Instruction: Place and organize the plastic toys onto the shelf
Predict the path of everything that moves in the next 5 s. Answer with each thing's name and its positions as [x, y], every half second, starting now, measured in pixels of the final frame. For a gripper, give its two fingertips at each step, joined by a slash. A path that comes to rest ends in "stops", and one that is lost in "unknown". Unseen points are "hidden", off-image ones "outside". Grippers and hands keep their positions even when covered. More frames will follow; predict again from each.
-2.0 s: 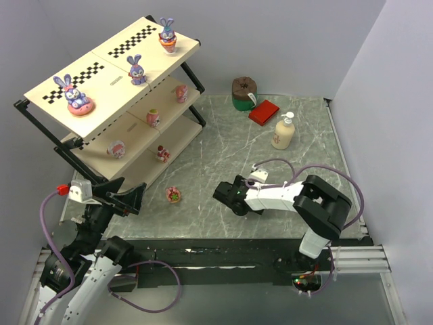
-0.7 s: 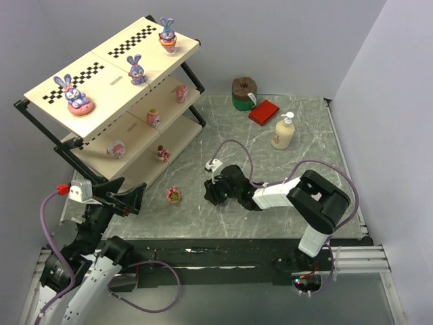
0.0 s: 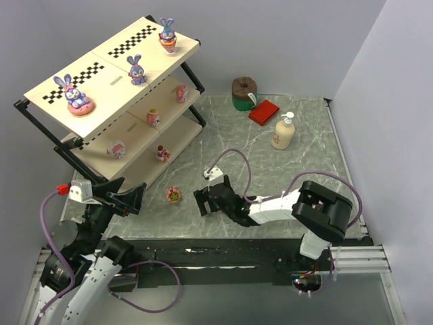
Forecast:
robot's left gripper: [123, 178]/[144, 182] [123, 178]/[144, 182] [123, 178]/[144, 182] [123, 178]/[144, 182] [123, 178]/[144, 182] [123, 178]/[144, 182] [123, 177]/[143, 182] [111, 176]/[132, 180] [107, 176]/[129, 181] stops
robot's right gripper: [198, 202]/[217, 191] [206, 190]/[226, 193] [212, 198]/[228, 202] [208, 196]/[226, 195] [204, 202]/[219, 196] [205, 200]/[214, 196] [175, 184]/[185, 179] [151, 187]/[160, 182] [134, 185]/[143, 179] [131, 189]/[140, 183] [130, 188]/[138, 182]

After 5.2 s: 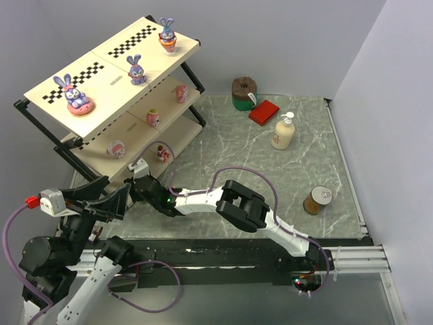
pink strawberry tart toy: hidden hidden [173, 194] [173, 194] [173, 194] hidden hidden hidden [179, 185] [179, 184] hidden
robot's right gripper: [129, 188]/[139, 182] [127, 188]/[142, 179] [126, 191]/[145, 179] [127, 193]/[145, 179] [138, 191]/[144, 186] [140, 188]/[140, 188] [158, 196]/[171, 187] [165, 195]/[183, 184] [175, 196]/[190, 182] [169, 192]/[183, 182] [175, 190]/[189, 186]

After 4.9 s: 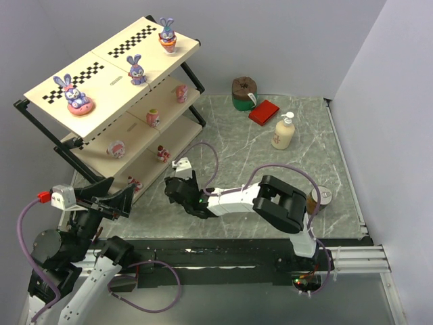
robot's right gripper: [172, 189]/[186, 185] [181, 188]/[184, 187] [176, 187]/[192, 183] [170, 177]/[184, 174] [178, 179]/[184, 177] [184, 169]/[190, 167] [185, 152]/[192, 151] [181, 140]/[187, 139] [180, 141]/[187, 142] [178, 140]/[185, 141] [176, 143]/[190, 144]

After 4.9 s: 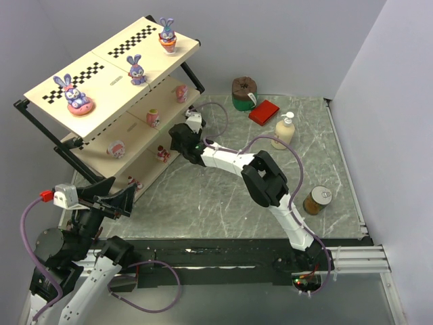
robot's right gripper: [176, 142]/[189, 144] [178, 145]/[195, 147] [175, 147]/[183, 150] [178, 146]/[182, 149] [179, 141]/[183, 145] [179, 139]/[183, 143] [173, 140]/[176, 144] [166, 140]/[169, 143] [163, 142]/[166, 145] [165, 141]/[168, 144] [171, 138]/[172, 141]

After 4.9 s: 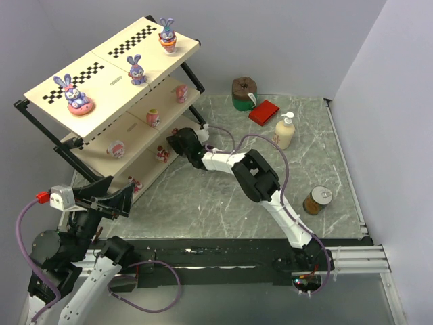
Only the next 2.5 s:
pink strawberry tart toy: [178, 134] [180, 132] [181, 129] [183, 127] stops
robot's left gripper: [111, 176]/[132, 181] [111, 176]/[132, 181] [111, 176]/[132, 181] [111, 176]/[132, 181] [111, 176]/[132, 181] [99, 182]/[119, 184]
robot's right gripper: [169, 139]/[171, 142] [173, 137]/[175, 139] [177, 135]/[178, 138] [181, 131]/[183, 135] [185, 137]/[189, 142] [199, 151]/[210, 158]

